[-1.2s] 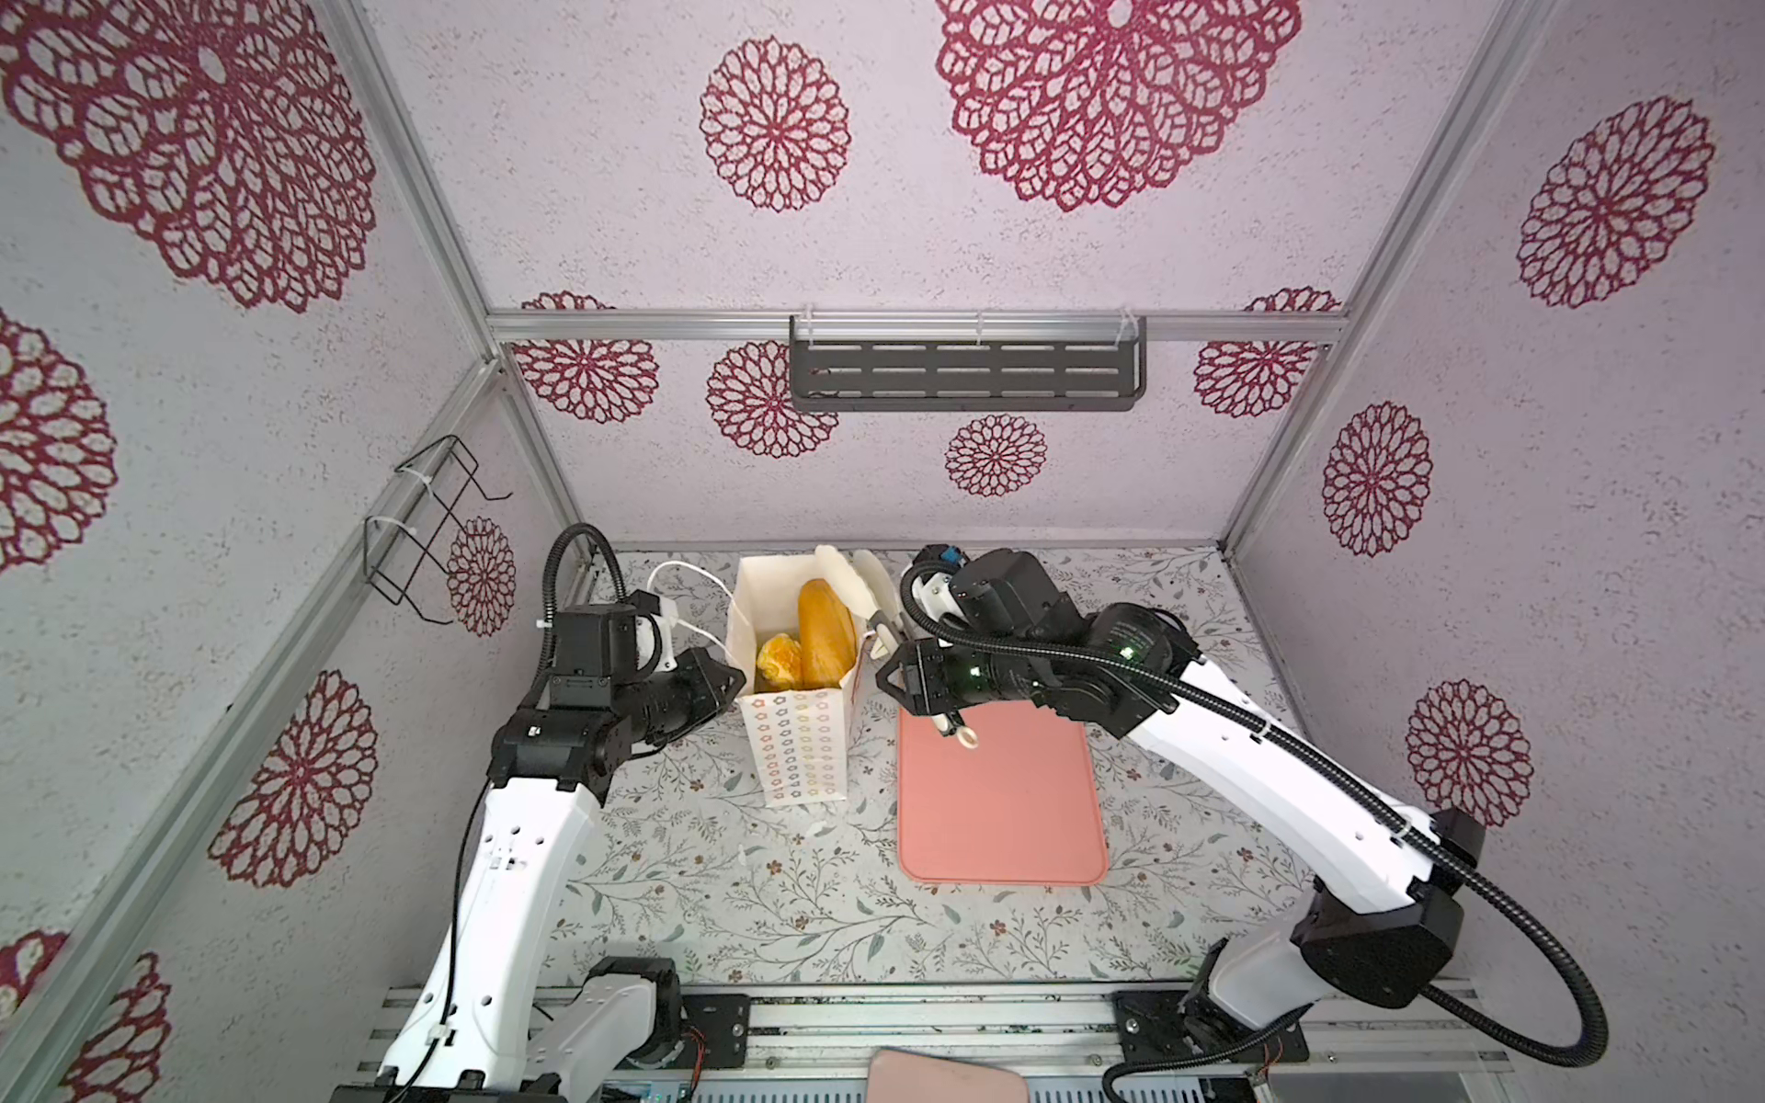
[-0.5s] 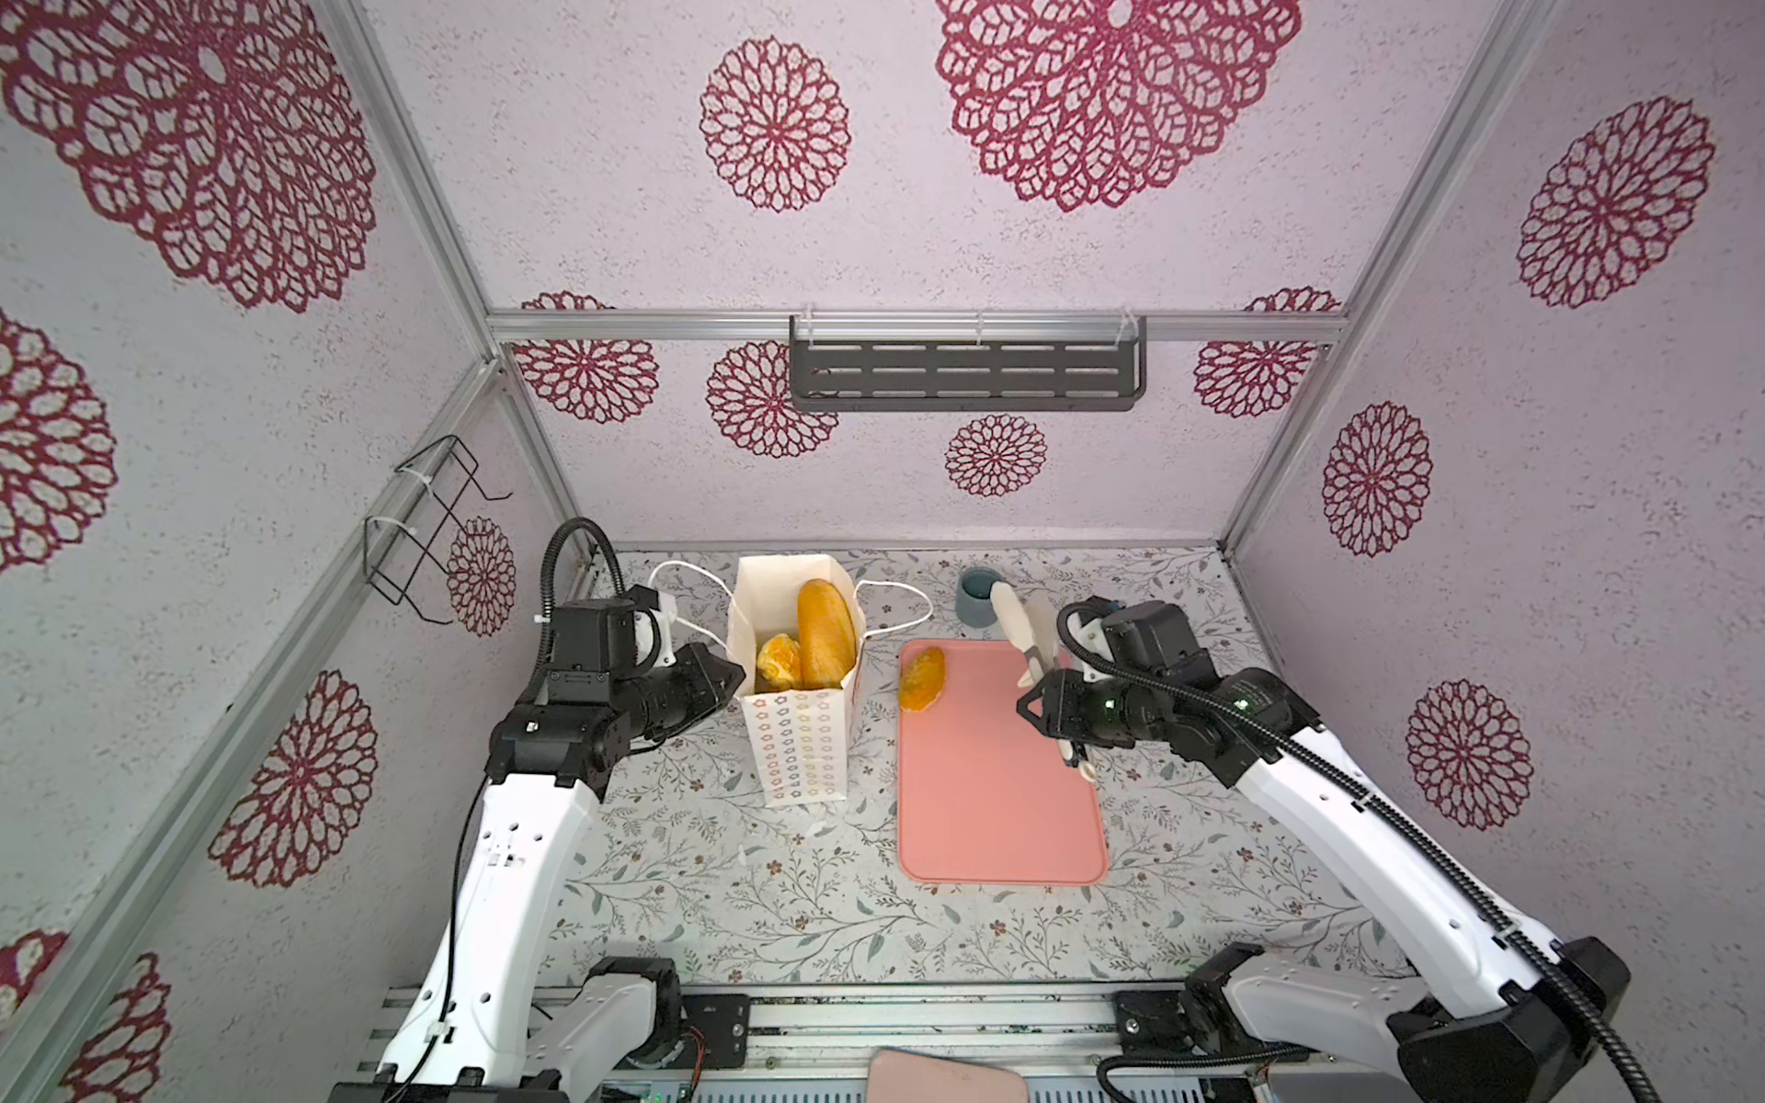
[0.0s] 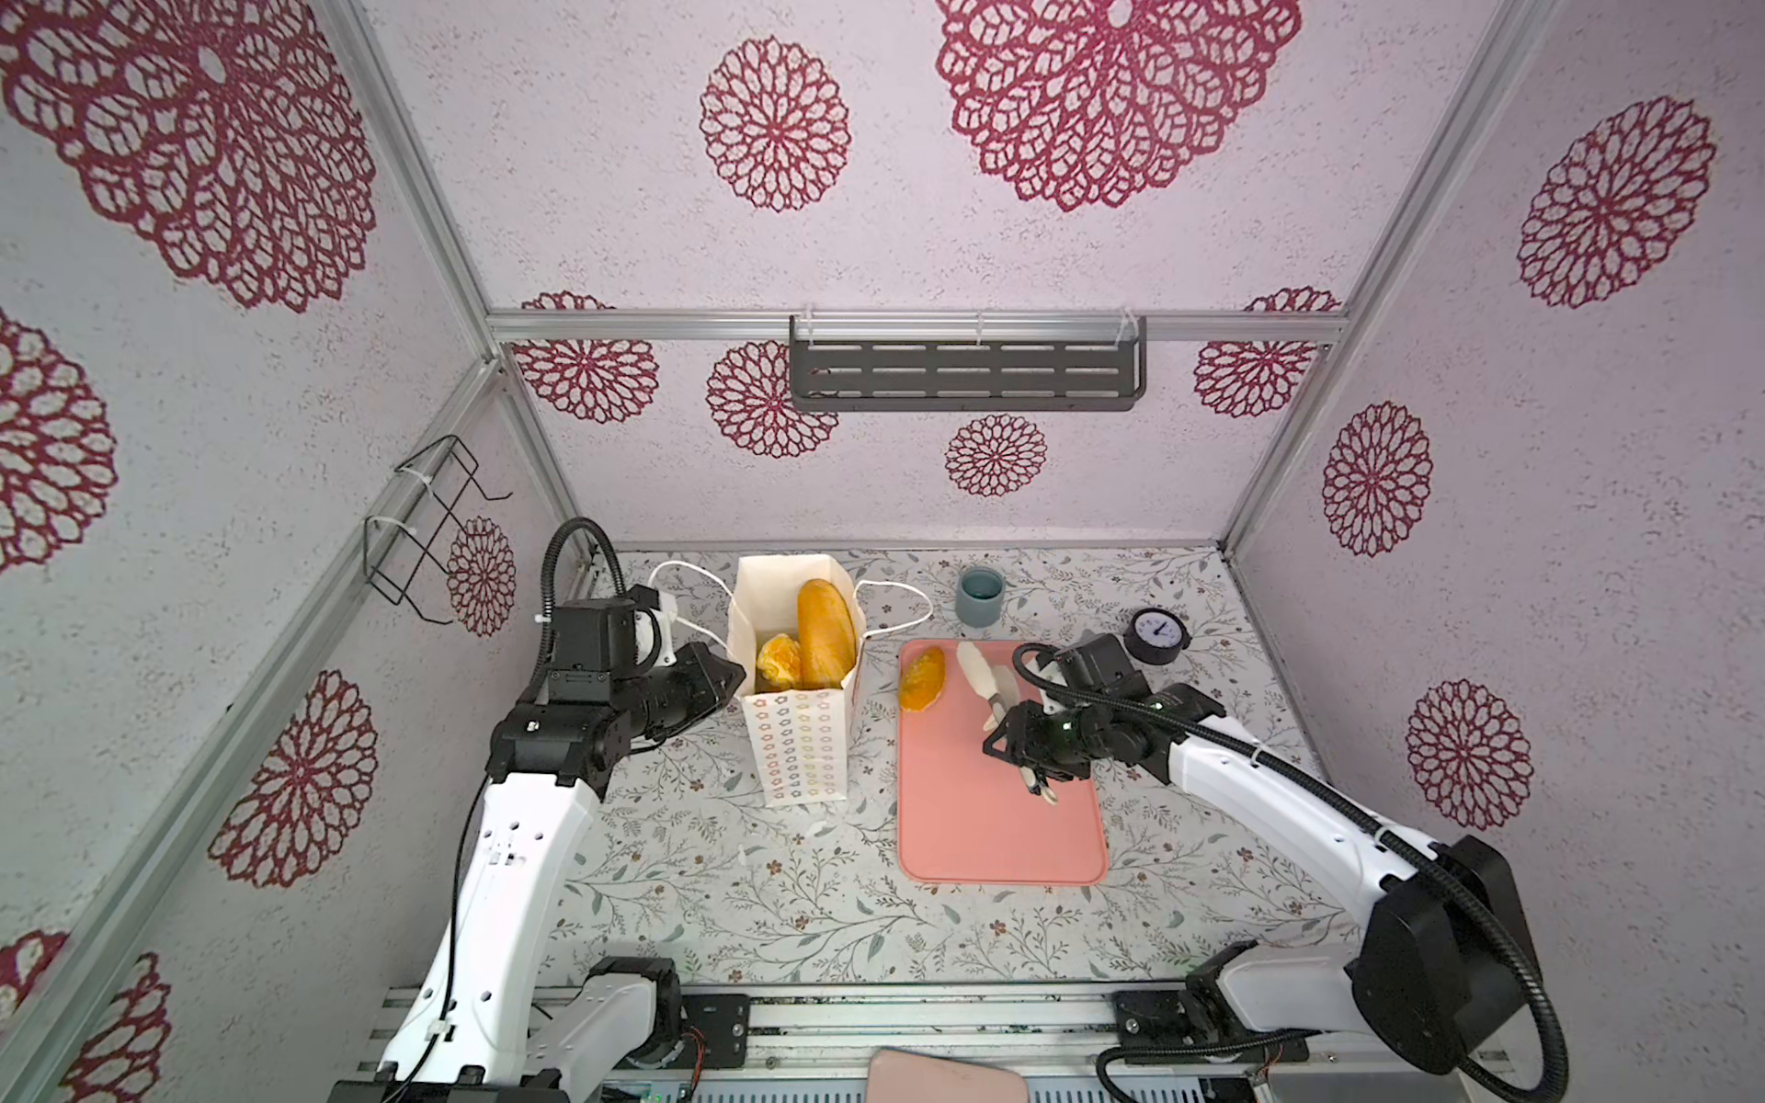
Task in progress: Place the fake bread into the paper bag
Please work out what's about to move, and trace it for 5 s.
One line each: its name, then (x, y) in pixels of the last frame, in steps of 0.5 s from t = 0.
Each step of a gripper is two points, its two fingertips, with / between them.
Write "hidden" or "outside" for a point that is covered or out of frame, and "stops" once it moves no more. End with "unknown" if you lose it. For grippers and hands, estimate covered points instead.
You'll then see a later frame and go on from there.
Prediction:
oval yellow fake bread: (921, 676) (921, 676) (921, 676) (930, 673) (990, 585) (816, 546) (788, 596) (786, 642) (787, 667) stops
white-tipped tongs: (1001, 714) (962, 711) (946, 714) (957, 714) (1023, 656) (880, 632) (843, 671) (836, 672) (960, 631) (1117, 648) (1155, 726)
robot's left gripper: (736, 677)/(744, 672) (738, 682)/(745, 677) (740, 683)/(747, 678) (740, 683)/(747, 678) (740, 683)/(747, 678) (737, 684)/(744, 679) (737, 684)/(744, 679) (734, 688)/(745, 680) (685, 674)/(746, 640) (621, 717)/(696, 685) (560, 813)/(638, 766)
robot's right gripper: (984, 747)/(1011, 757) (946, 742)/(974, 755) (931, 746)/(957, 757) (941, 743)/(958, 751) (996, 683)/(1014, 689) (862, 671)/(882, 667) (835, 709)/(857, 701) (830, 713)/(865, 700) (921, 660)/(956, 651) (1105, 684)/(1141, 688) (1140, 778)/(1176, 789)

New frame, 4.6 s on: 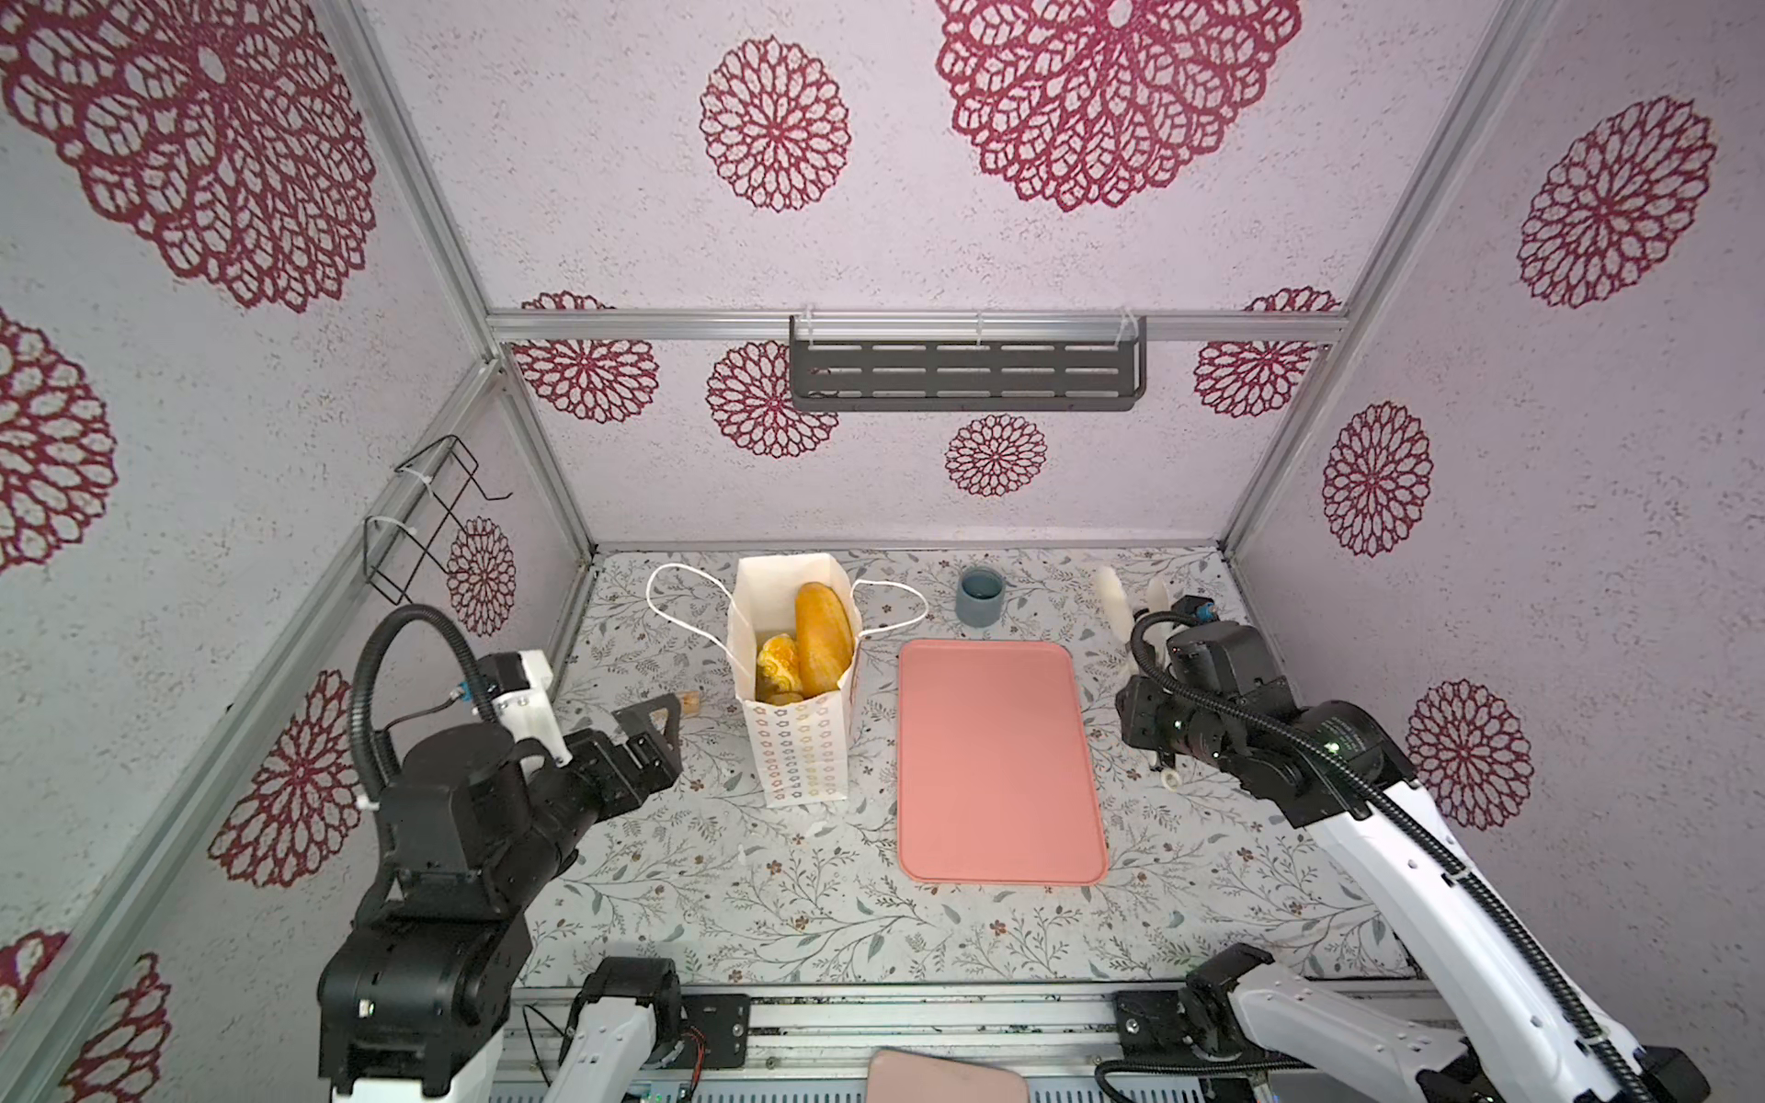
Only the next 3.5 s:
white-tipped tongs: (1142, 662) (1158, 742) (1164, 758) stops
robot's left gripper: (594, 734)/(673, 700) (551, 820)/(628, 771) (545, 763)/(612, 705) (522, 765)/(587, 712) (560, 727)/(625, 689) (586, 693)/(653, 666) stops
robot's right gripper: (1120, 703)/(1156, 708) (1137, 771)/(1173, 783) (1141, 765)/(1207, 799) (1222, 698)/(1287, 744) (1174, 725)/(1246, 752) (1141, 695)/(1214, 708) stops

